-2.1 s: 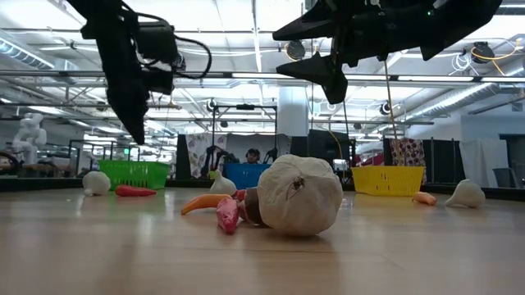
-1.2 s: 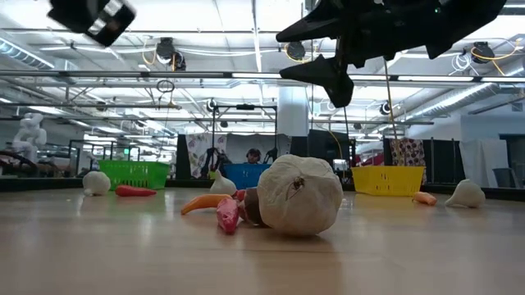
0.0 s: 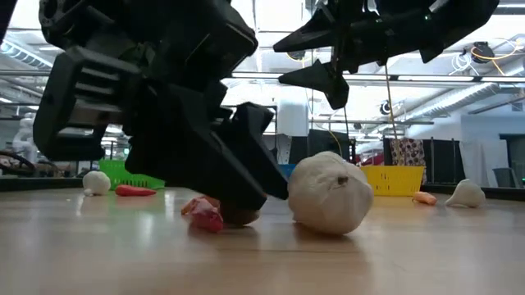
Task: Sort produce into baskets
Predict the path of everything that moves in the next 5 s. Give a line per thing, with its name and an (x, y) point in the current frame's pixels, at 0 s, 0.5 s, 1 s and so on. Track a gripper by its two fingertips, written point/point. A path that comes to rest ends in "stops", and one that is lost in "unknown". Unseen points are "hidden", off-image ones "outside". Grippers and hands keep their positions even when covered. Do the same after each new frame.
large garlic bulb: (330, 193) (326, 194) (322, 194) (318, 195) stops
red pepper: (204, 215) (177, 213) (149, 212) (121, 211) stops
robot's left gripper: (291, 194)/(264, 204) (277, 210)/(251, 220) (272, 216)/(246, 225) (262, 209)/(250, 213) (198, 86)/(193, 86) (150, 122)/(151, 125) (139, 151)/(141, 153) (137, 157)/(140, 162) (161, 130)/(166, 128) (198, 30)/(176, 6) outside
robot's right gripper: (273, 52)/(277, 80) (273, 52)/(277, 80) (273, 52)/(277, 80) (273, 52)/(277, 80) (274, 54)/(278, 81) (273, 54)/(277, 82) (272, 54)/(277, 81) (273, 55)/(277, 81) outside/(265, 30) outside outside

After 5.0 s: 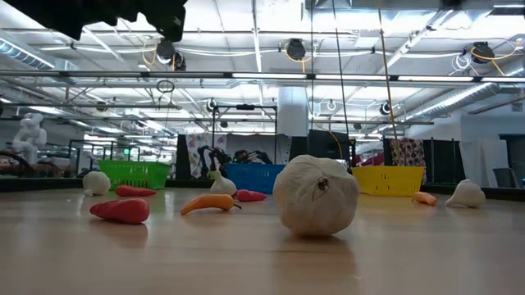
small pinkish produce piece: hidden hidden hidden hidden (403, 154) (258, 74) (244, 65) (248, 65) (239, 59) stops
robot's left gripper: outside (204, 11)/outside (204, 11)/outside (204, 10)/outside (214, 26)/(191, 6) (233, 43)/(213, 30) (240, 66)/(233, 55) (239, 79)/(232, 65) (240, 78)/(235, 64) (241, 77)/(239, 64) (241, 75)/(239, 66)
robot's right gripper: outside outside outside outside (341, 143)/(346, 142) (243, 71)/(250, 74) (237, 69)/(244, 72) (242, 66)/(248, 68) (231, 58)/(238, 61) stops

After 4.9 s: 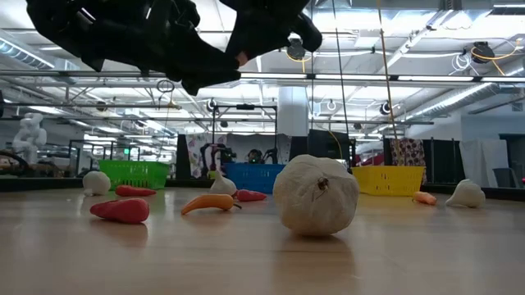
small pinkish produce piece: (239, 59) (239, 59) (237, 61) (186, 102) (154, 131) hidden hidden hidden hidden hidden hidden
robot's left gripper: (241, 75)/(239, 66) (240, 71)/(240, 68) (240, 72)/(240, 72) (197, 110)/(197, 110) (145, 141)/(145, 142) (138, 144)/(145, 148) (179, 136)/(185, 135) (211, 90)/(210, 84) (215, 108)/(213, 105) (230, 95)/(228, 88) (230, 96)/(228, 89)
robot's right gripper: (231, 59)/(237, 61) (229, 58)/(236, 60) (222, 57)/(241, 64) (264, 79)/(285, 82) (263, 72)/(285, 77) (276, 84)/(294, 91) (479, 101)/(477, 103) outside outside outside outside

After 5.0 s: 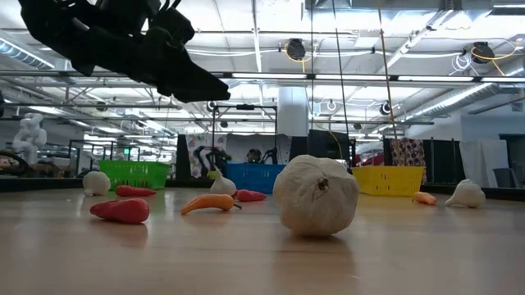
small beige produce piece: hidden hidden hidden (395, 153) (333, 125) (314, 98) (295, 85) (281, 78) (282, 72) (281, 72) (277, 82)
robot's left gripper: (230, 96)/(228, 89) (233, 89)/(230, 81) (234, 67)/(221, 55) (264, 52)/(239, 51) (306, 87)/(281, 90) (307, 76)/(285, 81) (302, 52)/(287, 55) (287, 62)/(274, 69) (283, 52)/(269, 58) (278, 59)/(271, 63) (277, 63)/(276, 63)
robot's right gripper: outside outside outside (456, 179)/(441, 179) (311, 117)/(309, 123) (297, 98)/(297, 105) (276, 90)/(279, 98) (275, 81)/(277, 90) (275, 77)/(277, 86) (272, 77)/(275, 86) (270, 77)/(273, 91)

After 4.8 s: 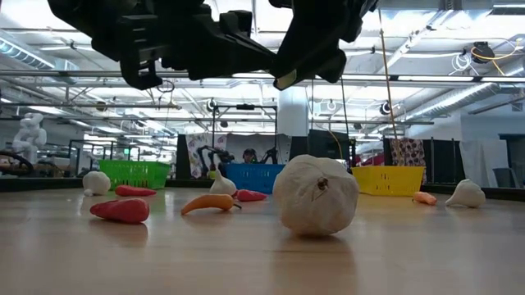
small beige produce piece: (281, 74) (272, 94) (205, 119) (150, 139) (144, 142) hidden hidden hidden hidden hidden hidden
robot's left gripper: (276, 61)/(274, 62) (268, 82)/(268, 83) (188, 111)/(188, 111) (153, 134)/(153, 135) (141, 135)/(142, 139) (137, 135)/(139, 140) (144, 111)/(147, 109) (176, 17)/(164, 3) (171, 91)/(163, 86) outside outside
robot's right gripper: (272, 77)/(274, 87) (280, 91)/(284, 108) (276, 103)/(285, 109) (278, 105)/(284, 108) (275, 108)/(281, 109) (257, 101)/(265, 103) (293, 119)/(296, 117) (296, 73)/(300, 78) (270, 81)/(274, 79) (237, 57)/(241, 66) (235, 57)/(239, 65)

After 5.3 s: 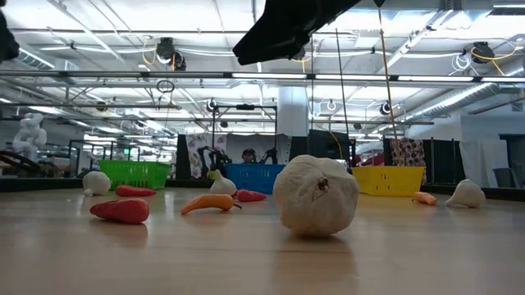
robot's left gripper: outside outside outside outside outside (157, 108)/(155, 111) (151, 134)/(154, 135) (146, 144)/(153, 149) (144, 131)/(154, 131) (170, 89)/(172, 75) (170, 80)/(167, 63)
robot's right gripper: (234, 55)/(238, 63) (233, 54)/(238, 63) (231, 52)/(237, 61) (232, 52)/(237, 61) (265, 63)/(265, 72) (300, 80)/(299, 84) (299, 81)/(299, 82) (304, 93)/(303, 93) (276, 74)/(278, 79) (224, 119)/(227, 121) (195, 183)/(194, 178)

